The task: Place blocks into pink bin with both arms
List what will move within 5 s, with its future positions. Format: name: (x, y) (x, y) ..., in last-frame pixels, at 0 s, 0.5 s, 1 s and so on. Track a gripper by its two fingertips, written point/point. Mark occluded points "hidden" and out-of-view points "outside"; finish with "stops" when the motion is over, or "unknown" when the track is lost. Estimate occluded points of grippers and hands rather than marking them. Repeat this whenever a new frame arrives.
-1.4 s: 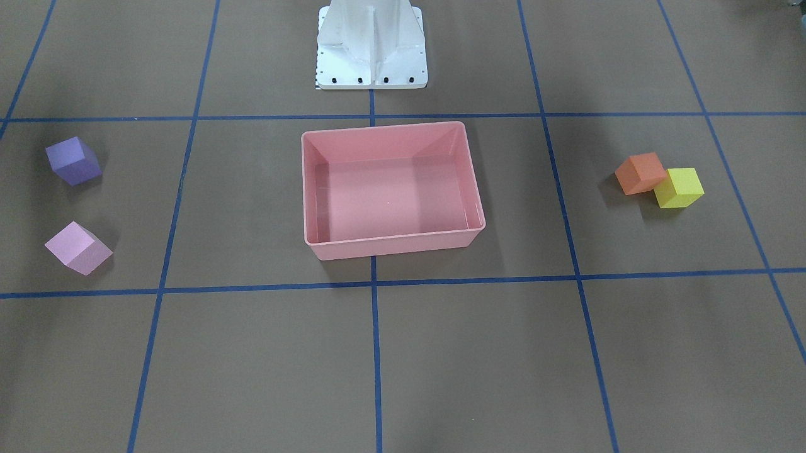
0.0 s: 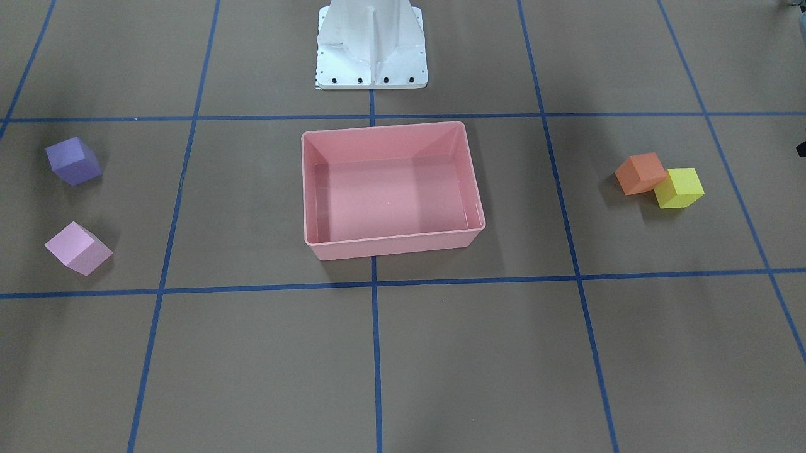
purple block: (73, 161) (73, 161) (73, 161) (73, 161) (73, 161) (87, 164) (113, 166) (186, 155) (260, 145) (313, 140) (332, 144)
robot's left gripper: outside/(800, 153) outside/(800, 153) outside/(797, 151) outside/(793, 150) outside/(793, 150) (805, 159)/(761, 157) (735, 172)/(694, 172) (715, 176)/(675, 178) (708, 184)/(669, 187) (703, 188)/(669, 192) (691, 189)/(671, 191)
robot's right gripper: outside (36, 176)/outside (66, 153)/(21, 171) (77, 150)/(34, 168) (87, 151)/(45, 169) (87, 156)/(61, 167) (122, 162)/(95, 172) (217, 162)/(187, 169) (299, 140)/(269, 145) (332, 128)/(304, 133) (358, 129)/(331, 132)

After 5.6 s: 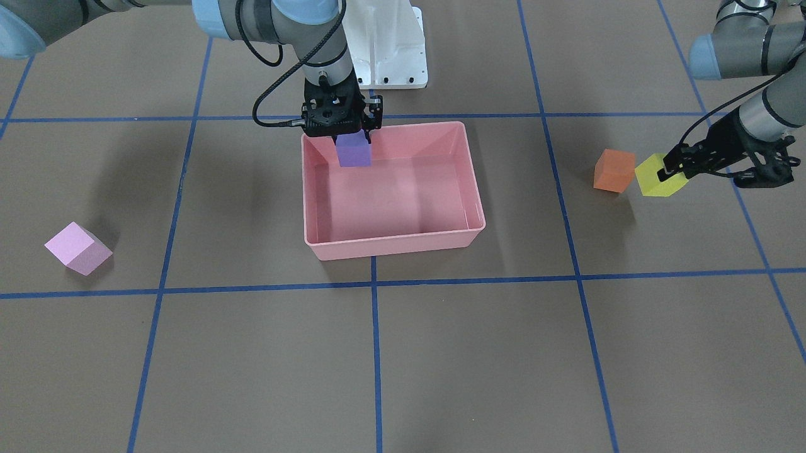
purple block: (354, 148) (354, 156) (355, 163) stops
light pink block: (78, 248) (78, 248) (78, 248) (78, 248) (78, 248) (78, 248) (82, 247) (107, 245) (131, 242) (187, 224) (259, 196)
yellow block: (661, 175) (583, 161) (505, 147) (458, 150) (421, 159) (403, 167) stops
robot's left gripper: (679, 178)/(659, 178) (628, 163)/(607, 166) (495, 140)/(474, 144) (431, 145)/(410, 150) (416, 152)/(395, 156) (432, 156)/(390, 165) (439, 162)/(397, 173) (466, 168)/(421, 177) (571, 157)/(524, 157) (621, 160)/(577, 149) (631, 169)/(589, 155)
robot's right gripper: (367, 141)/(340, 144) (367, 146)/(322, 152) (264, 177)/(214, 183) (156, 209)/(101, 224) (111, 228)/(56, 235) (85, 242)/(40, 227) (80, 267)/(47, 244) (92, 266)/(67, 246) (122, 261)/(99, 245) (217, 229)/(190, 216) (307, 192)/(277, 186)

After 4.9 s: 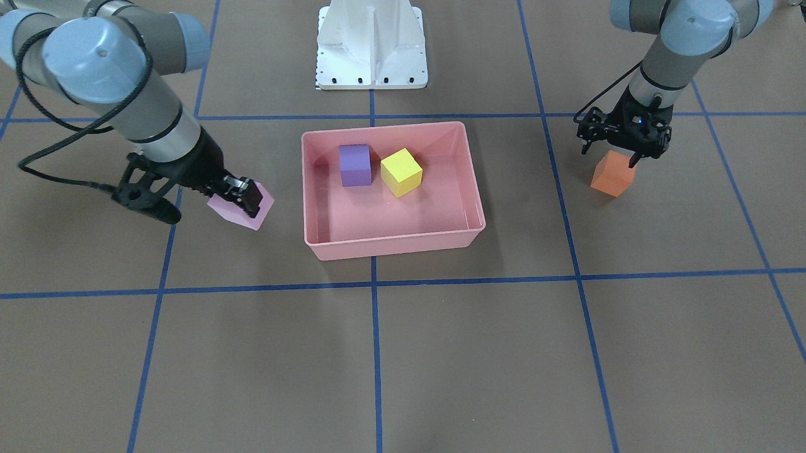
light pink block: (241, 204) (311, 176) (343, 168) (351, 173) (354, 188) (354, 198) stops
orange block: (613, 174) (613, 174) (613, 174) (613, 174) (613, 174) (590, 169) (540, 168) (478, 178) (445, 190) (423, 199) (413, 203)
robot's left gripper: (630, 168)/(588, 155) (630, 171)/(590, 155) (633, 175)/(593, 159) (636, 179)/(596, 165) (633, 182)/(598, 170) (605, 176)/(581, 167) (551, 163)/(525, 157) (479, 173)/(451, 172) (462, 191)/(436, 191) (473, 186)/(428, 185) (542, 176)/(496, 172)
robot's right gripper: (288, 200)/(259, 192) (344, 174)/(314, 171) (359, 172)/(330, 170) (368, 181)/(339, 178) (375, 175)/(332, 171) (304, 168)/(256, 163) (217, 183)/(167, 179) (195, 192)/(144, 187) (194, 196)/(144, 190) (194, 197)/(144, 191) (171, 204)/(120, 197)

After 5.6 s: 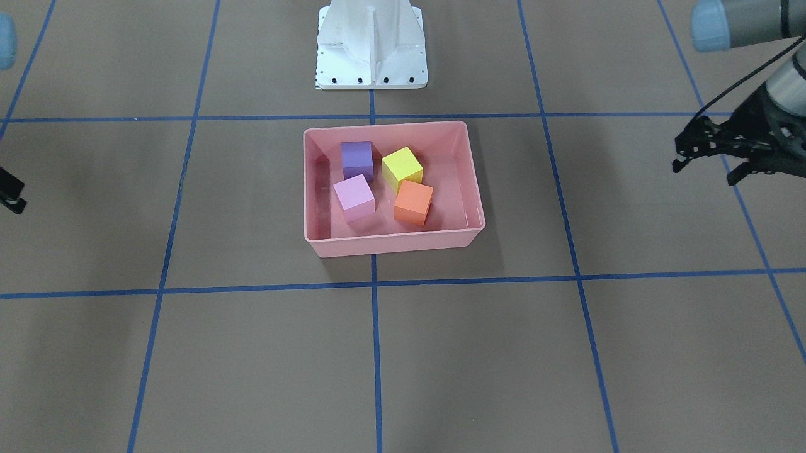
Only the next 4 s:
robot's left gripper: (725, 182)/(675, 170) outside/(805, 179) outside stops
robot's right gripper: (22, 210)/outside outside outside outside stops

